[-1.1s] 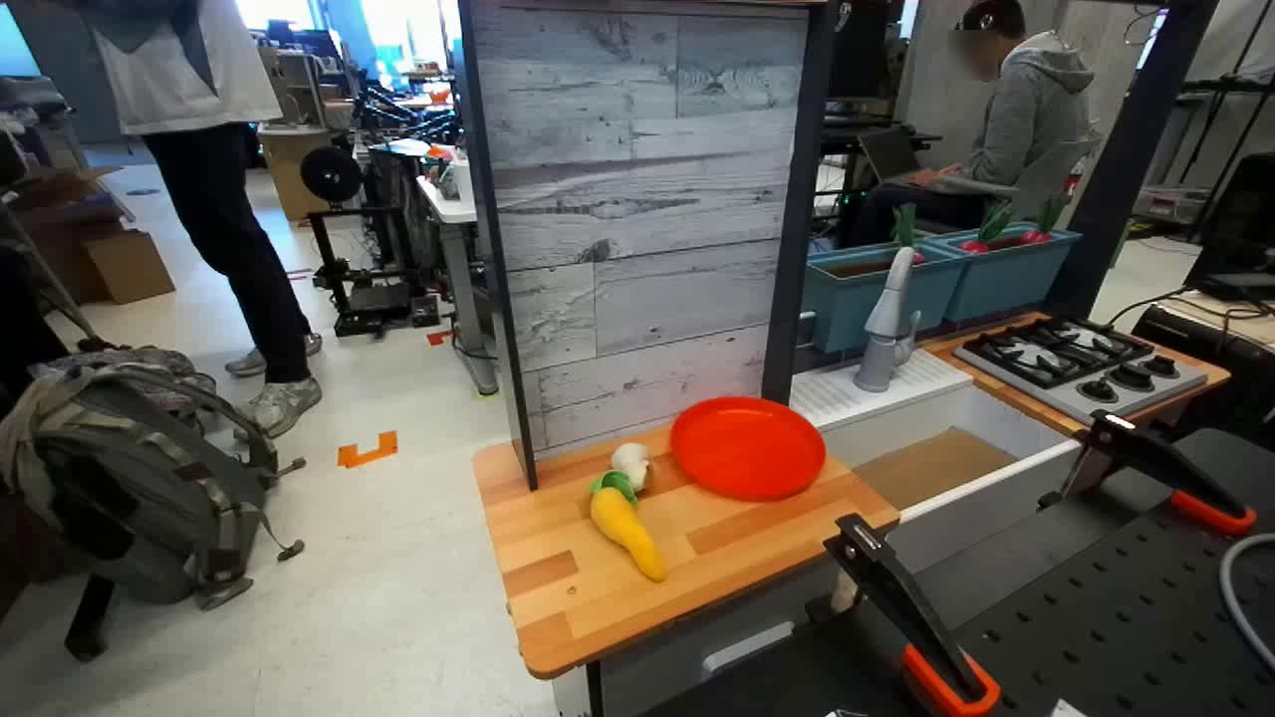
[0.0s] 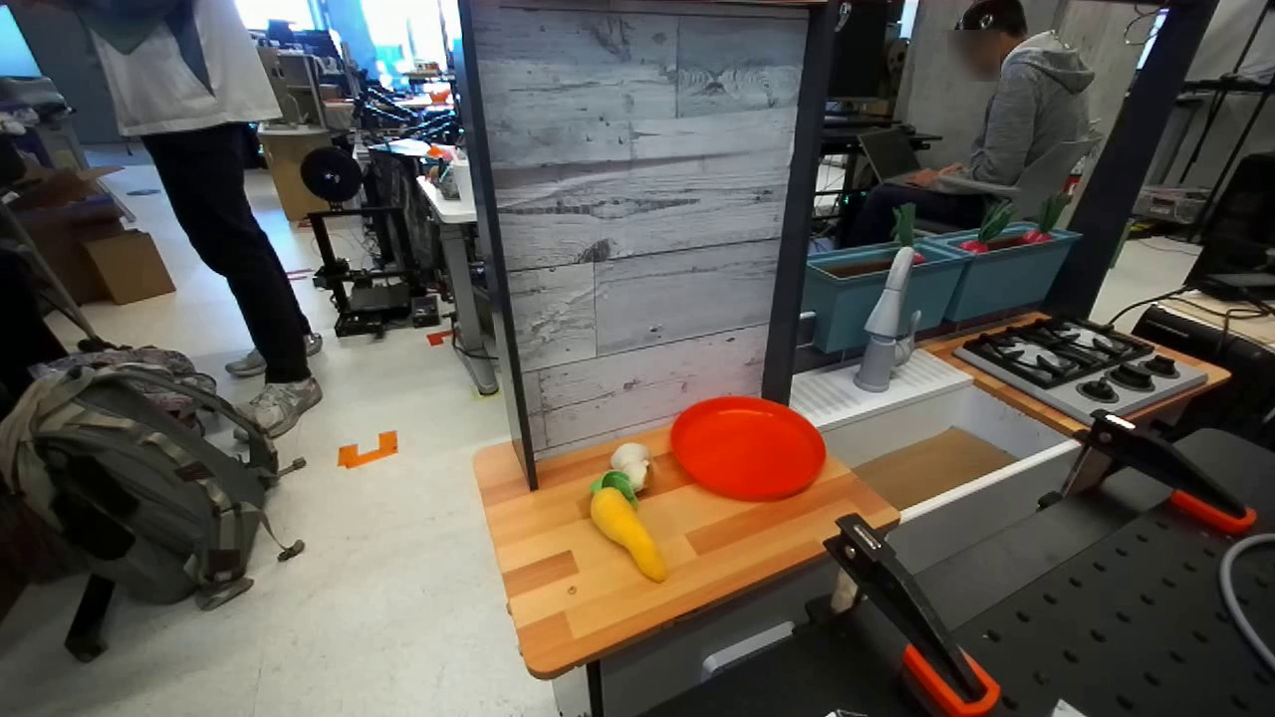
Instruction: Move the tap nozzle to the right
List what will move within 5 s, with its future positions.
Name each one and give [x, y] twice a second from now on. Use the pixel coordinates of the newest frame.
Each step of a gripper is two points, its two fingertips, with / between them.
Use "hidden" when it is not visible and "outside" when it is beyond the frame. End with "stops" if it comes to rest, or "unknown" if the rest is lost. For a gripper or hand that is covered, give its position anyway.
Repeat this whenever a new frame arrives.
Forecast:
gripper: outside [1204, 195]/[1113, 192] [1142, 255]/[1048, 250] [1141, 253]/[1047, 248] [1141, 253]/[1048, 248] [1141, 253]/[1048, 248] [1108, 241]/[1010, 230] [1060, 225]/[964, 212] [1001, 259]/[916, 243] [961, 276]/[883, 260] [938, 286]/[866, 270]

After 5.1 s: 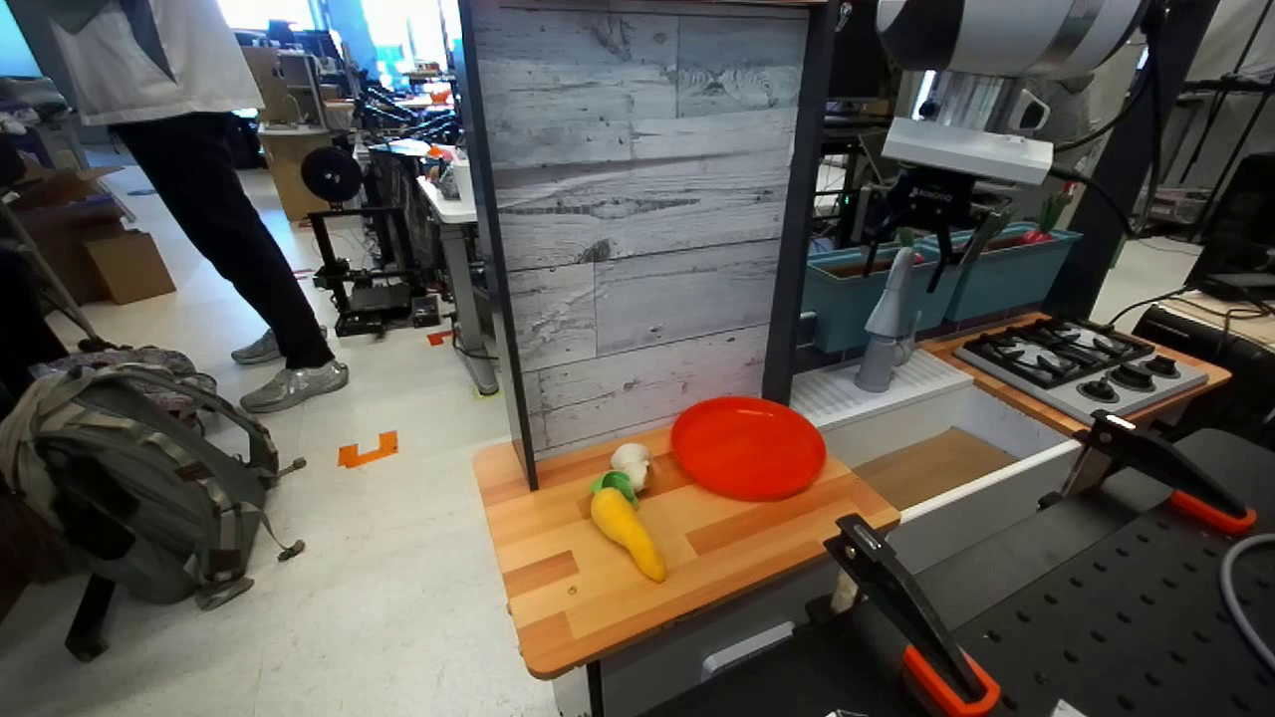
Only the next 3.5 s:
gripper: [928, 290]/[867, 276] [903, 299]/[883, 295] [920, 301]/[901, 299] [943, 300]/[926, 300] [960, 299]/[930, 299] [993, 293]/[931, 295] [993, 284]/[929, 285] [1018, 258]/[952, 265]

